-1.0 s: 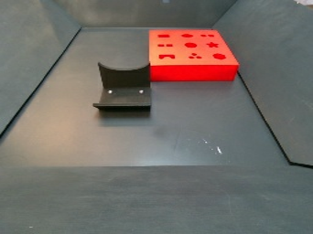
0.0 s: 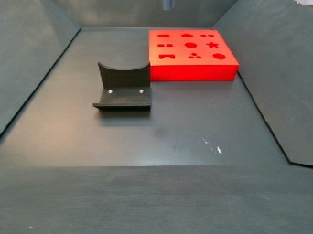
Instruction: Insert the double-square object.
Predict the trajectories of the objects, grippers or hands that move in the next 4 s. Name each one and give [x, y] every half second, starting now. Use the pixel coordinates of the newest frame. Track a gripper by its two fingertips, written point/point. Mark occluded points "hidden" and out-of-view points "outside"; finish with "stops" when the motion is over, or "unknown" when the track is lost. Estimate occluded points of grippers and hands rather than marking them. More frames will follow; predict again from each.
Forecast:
gray-blue double-square peg: [168, 4] [170, 5] [171, 6] [169, 14] [165, 18] [162, 20] [166, 21] [166, 25] [166, 33]
robot gripper: outside outside outside outside outside [162, 4]/[162, 2] [167, 7]/[166, 4] [166, 16]/[166, 13] [166, 25]/[165, 22]

